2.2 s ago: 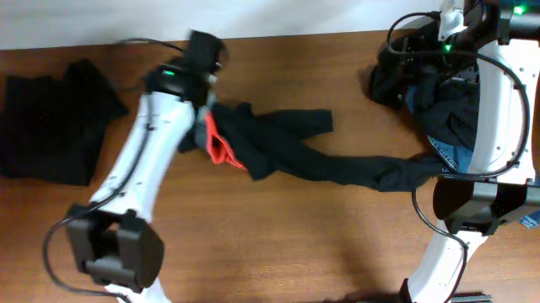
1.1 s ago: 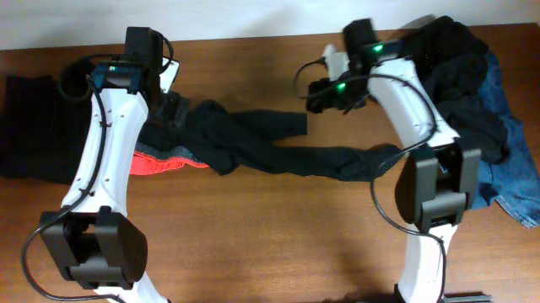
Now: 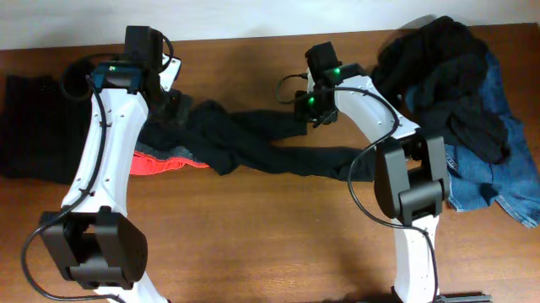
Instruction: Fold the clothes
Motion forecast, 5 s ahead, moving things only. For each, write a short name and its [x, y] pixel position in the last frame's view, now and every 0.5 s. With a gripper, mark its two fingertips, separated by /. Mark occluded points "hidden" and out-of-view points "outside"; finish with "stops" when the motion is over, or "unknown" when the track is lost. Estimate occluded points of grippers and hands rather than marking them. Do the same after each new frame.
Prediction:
black leggings with red-trimmed waistband: [240, 145] [240, 145] [240, 138] [257, 122] [259, 124] [259, 129] stops
crumpled heap of black clothes: [445, 86] [445, 86] [445, 86] [445, 86] [445, 86] [445, 86] [445, 86] [445, 86] [449, 87] [468, 90] [479, 92]
blue denim jeans: [483, 149] [483, 149] [483, 149] [483, 149] [483, 149] [483, 149] [483, 149] [483, 149] [486, 150] [505, 156] [515, 158]
robot's right gripper: [295, 117]/[309, 118] [297, 118]/[297, 118] [312, 81]/[312, 81] [379, 21]/[379, 21] [402, 36]/[402, 36] [386, 47]/[426, 55] [426, 55]/[442, 60] [419, 91]/[419, 91] [418, 106]/[418, 106] [457, 122]/[457, 122] [446, 106]/[446, 106]

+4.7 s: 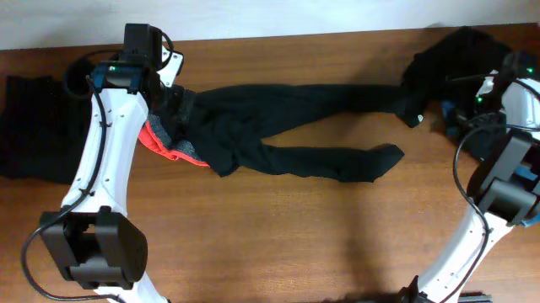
robot's left gripper: [141, 96]/[184, 108] [141, 96]/[184, 108] [143, 107]/[186, 114] [149, 141]/[192, 140] [146, 150]/[187, 133] [171, 171]/[192, 152] [180, 168]/[192, 156] [169, 163]/[180, 151] [172, 160]/[179, 151] [176, 158]/[176, 158] [150, 152]/[150, 152]
robot's right gripper: [456, 122]/[456, 122] [456, 73]/[457, 73] [440, 72]/[441, 72] [349, 86]/[377, 86] [348, 80]/[382, 78] stops

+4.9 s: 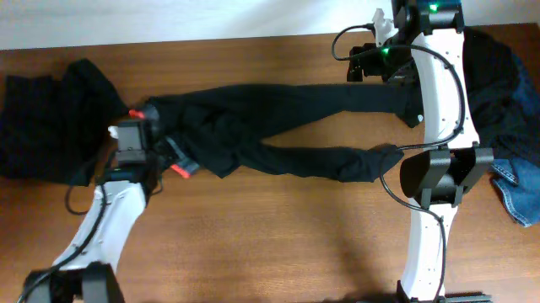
black leggings with red-trimmed waistband: [256, 130] [246, 134] [240, 137] [240, 137] [240, 137] [240, 137] [240, 137] [240, 137] [240, 137] [243, 137] [252, 136]
robot's left gripper: [159, 153]/[159, 153] [118, 165]/[118, 165] [87, 175]/[116, 157] [91, 154]/[131, 135] [111, 138]/[154, 124] stops
robot's right gripper: [348, 78]/[382, 78] [348, 79]/[382, 80] [349, 90]/[384, 91] [349, 88]/[387, 92] [382, 103]/[429, 107] [384, 137]/[417, 147] [379, 147]/[398, 153] [378, 148]/[396, 153] [385, 149]/[388, 150] [391, 145]/[391, 145] [431, 118]/[431, 118]

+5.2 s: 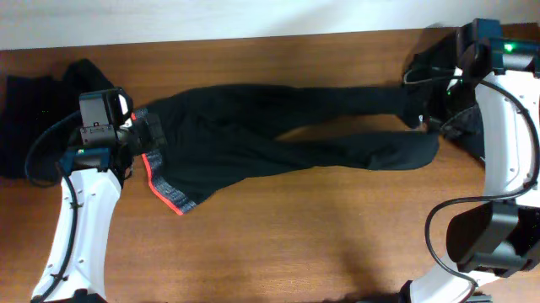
robot's right gripper: [438, 126]/[438, 126] [427, 115]/[427, 115] [436, 144]/[436, 145] [438, 139]/[436, 154] [415, 111]/[455, 132] [387, 145]/[431, 146] [380, 155]/[418, 154] [352, 173]/[382, 168] [348, 184]/[370, 175] [348, 184]/[353, 181] [352, 149]/[352, 149]

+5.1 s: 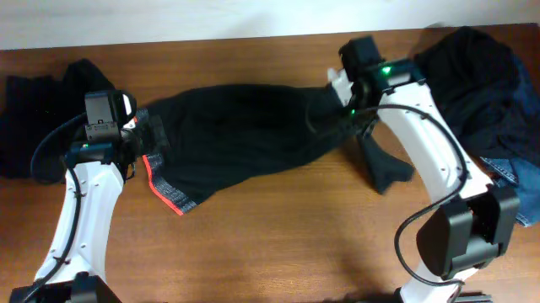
black leggings with red-trimmed waistband: [257, 136] [274, 135] [278, 135] [278, 135] [278, 135] [278, 135] [278, 135] [278, 135] [278, 135] [273, 134] [259, 128]
robot's left gripper: [116, 144]/[157, 130] [116, 144]/[157, 131] [126, 156]/[166, 143] [144, 145]/[179, 131] [150, 136]/[183, 123] [154, 137]/[185, 124] [160, 131]/[181, 122] [166, 126]/[175, 122] [169, 126]/[170, 126] [157, 122]/[157, 122] [125, 96]/[125, 96]
robot's right gripper: [353, 127]/[353, 127] [389, 109]/[397, 106] [361, 119]/[399, 110] [352, 114]/[388, 107] [351, 114]/[387, 107] [351, 116]/[387, 108] [351, 116]/[387, 108] [351, 116]/[387, 108] [345, 120]/[380, 112] stops

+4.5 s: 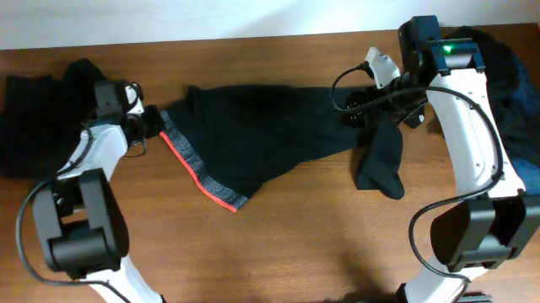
black leggings with red-trimmed waistband: [273, 134] [259, 128] [249, 124] [249, 125] [249, 125] [249, 125] [249, 125] [249, 125] [246, 130] [238, 150] [237, 153]
robot's left gripper: [157, 122]/[157, 122] [125, 96]/[125, 96] [129, 82]/[129, 82] [120, 113]/[159, 106] [147, 173]/[185, 160] [168, 199]/[197, 182] [171, 191]/[192, 178] [179, 183]/[179, 183] [168, 193]/[168, 193] [149, 227]/[149, 227] [125, 208]/[165, 189]
robot's right gripper: [344, 121]/[379, 113] [344, 121]/[379, 113] [344, 121]/[379, 114] [344, 121]/[379, 113] [343, 109]/[378, 100] [342, 107]/[377, 98] [342, 107]/[377, 98] [342, 106]/[377, 97] [342, 106]/[377, 97] [344, 114]/[379, 105] [352, 130]/[389, 124]

